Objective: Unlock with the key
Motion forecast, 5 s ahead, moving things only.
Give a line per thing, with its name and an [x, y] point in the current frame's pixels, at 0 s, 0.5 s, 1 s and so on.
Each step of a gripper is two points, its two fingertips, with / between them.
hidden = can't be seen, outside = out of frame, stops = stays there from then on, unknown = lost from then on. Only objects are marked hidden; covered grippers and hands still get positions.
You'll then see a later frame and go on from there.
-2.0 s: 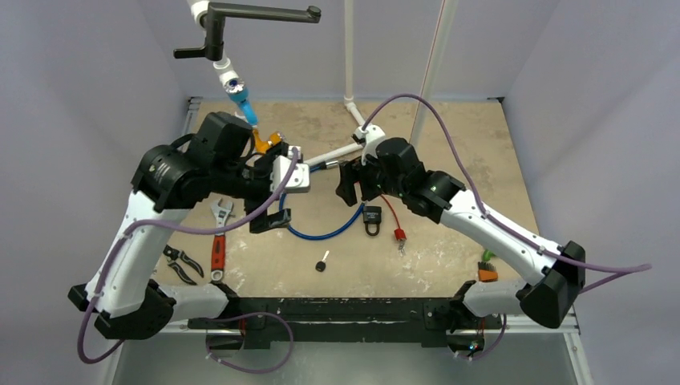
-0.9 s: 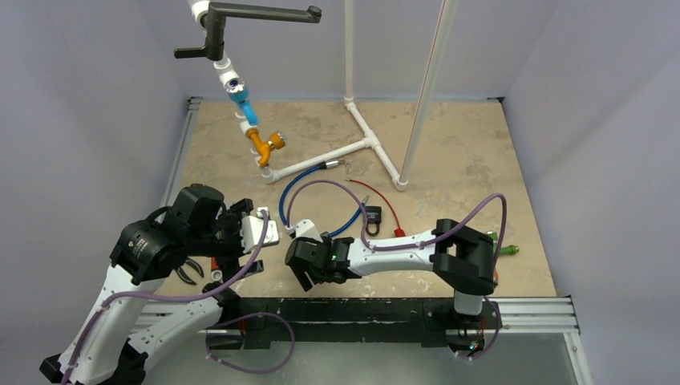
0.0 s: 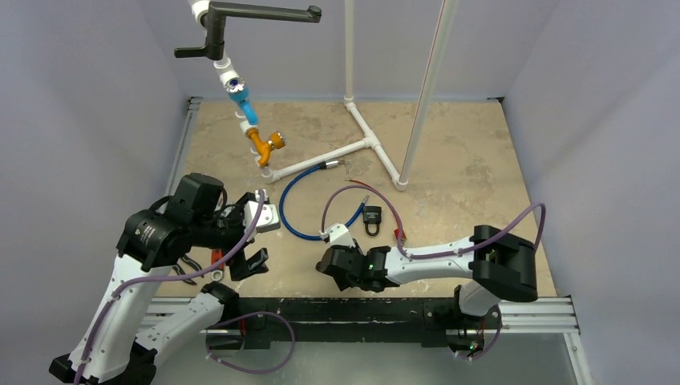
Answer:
key with black head: [322, 263] [322, 263] hidden hidden hidden hidden hidden hidden [308, 251] [298, 252] [295, 247]
robot's left gripper: [262, 233]/[269, 268] [265, 232]/[272, 266] [266, 232]/[273, 266] [265, 231]/[272, 266] [265, 231]/[272, 265] [265, 230]/[272, 265] [261, 228]/[267, 264] [271, 223]/[269, 261] [293, 218]/[287, 244] [298, 231]/[292, 242] [295, 239]/[295, 239]
robot's right gripper: [339, 276]/[351, 268] [338, 275]/[356, 263] [319, 276]/[339, 263] [304, 271]/[322, 259] [312, 272]/[327, 261] [315, 272]/[325, 264] [319, 269]/[323, 265] [326, 260]/[330, 255] [310, 258]/[314, 252] [302, 260]/[305, 254] [295, 257]/[298, 251]

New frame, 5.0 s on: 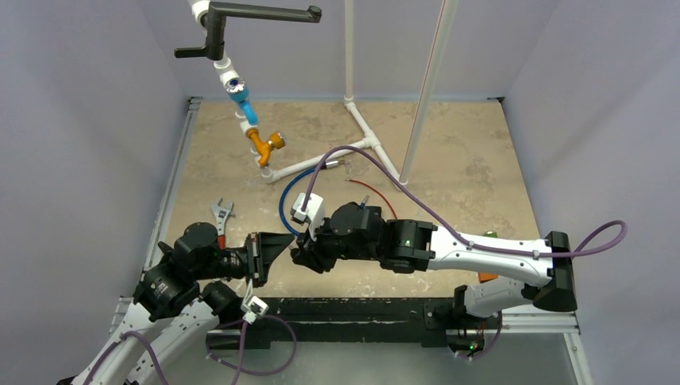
key with black head: [295, 248] [297, 242] [298, 235] [297, 230] [312, 225] [339, 217] [394, 239] [433, 226] [444, 219] [434, 212] [431, 214]
robot's left gripper: [295, 239]/[295, 239] [294, 230]/[294, 230] [295, 220]/[295, 220] [294, 218]/[294, 218] [293, 215]/[293, 215] [301, 205]/[291, 231] [340, 222]/[317, 248] [372, 208]/[377, 232] [369, 215]/[386, 231] stops
robot's right gripper: [295, 258]/[298, 252] [292, 261]/[301, 244] [300, 242]/[307, 231] [296, 237]/[298, 233] [295, 234]/[295, 234] [338, 224]/[338, 224] [392, 246]/[392, 246] [428, 232]/[428, 232] [438, 226]/[438, 226] [429, 218]/[429, 218] [424, 218]/[424, 218]

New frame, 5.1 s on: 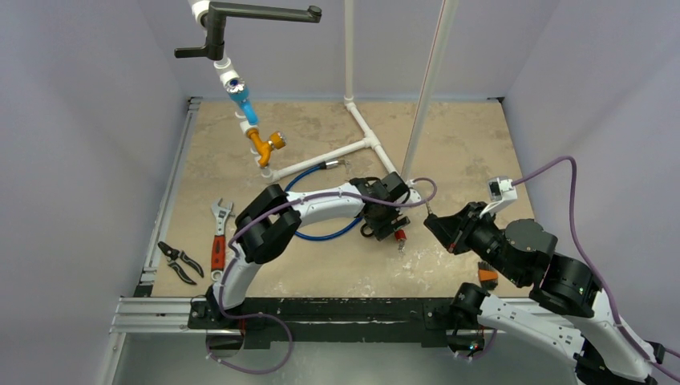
black padlock: [376, 224] [368, 240] [316, 267] hidden [291, 285] [307, 261] [301, 249] [284, 251] hidden hidden hidden
key with black head: [430, 215] [431, 214] [423, 210] [398, 218] [377, 230] [372, 248] [367, 265] [359, 270] [345, 278] hidden hidden
robot's left gripper: [373, 217]/[384, 236] [372, 233]/[376, 247] [318, 264]/[316, 278] [308, 273]/[292, 287] [318, 291]/[300, 303] [332, 269]/[320, 280] [325, 262]/[313, 276] [310, 250]/[300, 267] [314, 250]/[303, 265] stops
robot's right gripper: [424, 218]/[424, 218] [426, 219]/[426, 219] [419, 216]/[419, 216] [393, 222]/[393, 222] [376, 236]/[376, 236] [375, 255]/[375, 255] [371, 273]/[371, 273] [364, 278]/[364, 278] [351, 286]/[351, 286] [345, 274]/[345, 274] [345, 277]/[345, 277]

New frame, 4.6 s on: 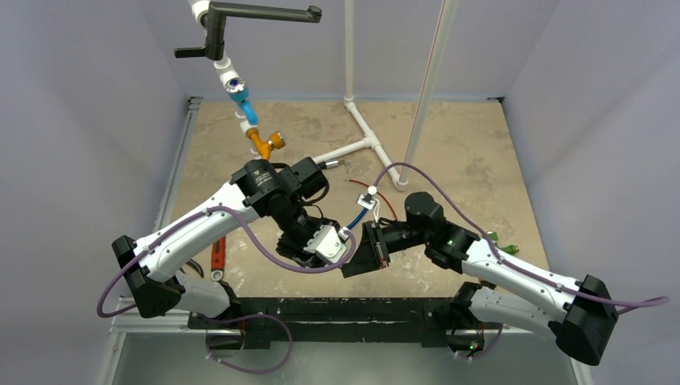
robot's left gripper: [319, 251]/[307, 267] [319, 248]/[307, 263] [320, 247]/[308, 263] [320, 247]/[308, 263] [320, 247]/[308, 263] [321, 246]/[310, 262] [322, 241]/[311, 258] [320, 239]/[311, 256] stops
robot's right gripper: [345, 274]/[345, 274] [345, 276]/[345, 276] [342, 276]/[342, 276] [341, 275]/[341, 275] [342, 272]/[342, 272] [342, 271]/[342, 271] [341, 268]/[341, 268] [340, 265]/[340, 265] stops

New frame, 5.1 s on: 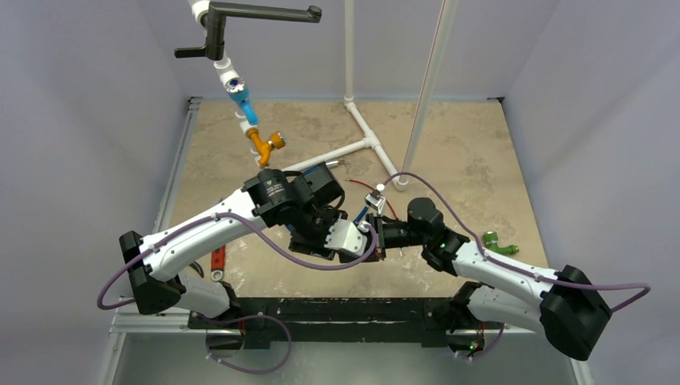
key with black head: hidden hidden hidden hidden hidden hidden [363, 250] [361, 254] [361, 254] [361, 255] [353, 259]
robot's left gripper: [322, 236]/[315, 254] [320, 237]/[313, 255] [321, 237]/[314, 255] [329, 243]/[319, 261] [335, 237]/[327, 255] [343, 235]/[336, 253] [332, 233]/[329, 268] [333, 253]/[328, 282] [341, 265]/[338, 284] [343, 269]/[342, 277] [338, 270]/[338, 272]
robot's right gripper: [341, 260]/[341, 260] [341, 259]/[341, 259] [341, 260]/[341, 260] [342, 263]/[342, 263] [339, 255]/[342, 257] [341, 244]/[342, 244] [342, 245]/[344, 244] [339, 253]/[341, 253] [340, 256]/[342, 255] [338, 259]/[341, 258] [339, 222]/[348, 216]

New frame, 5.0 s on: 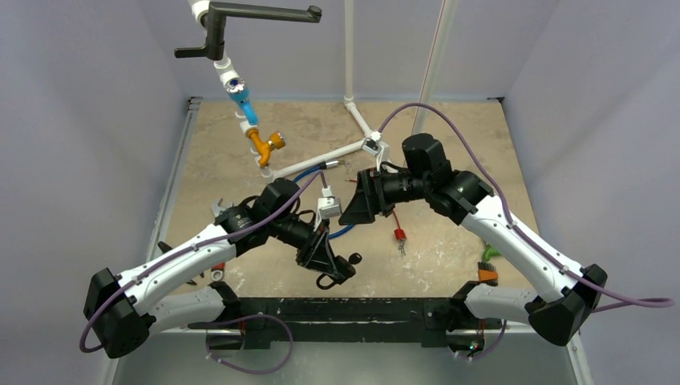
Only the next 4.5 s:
black padlock: [334, 275] [337, 250] [345, 216] [283, 172] [279, 180] [301, 185] [300, 192] [299, 192] stops
key with black head: [353, 259] [355, 232] [355, 198] [268, 158] [261, 165] [296, 164] [296, 171] hidden [294, 172] [292, 175]
robot's left gripper: [338, 270]/[338, 272] [338, 245]/[338, 248] [343, 211]/[343, 216] [290, 162]/[291, 169] [275, 170]/[277, 177] [295, 181]/[297, 186] [295, 187]/[297, 192] [294, 188]/[295, 193] stops
robot's right gripper: [340, 221]/[350, 215] [370, 196]/[375, 194] [391, 143]/[395, 141] [369, 148]/[372, 146] [360, 139]/[361, 139] [316, 138]/[316, 138] [288, 155]/[288, 155] [283, 167]/[283, 167] [289, 184]/[289, 184] [296, 175]/[301, 159]

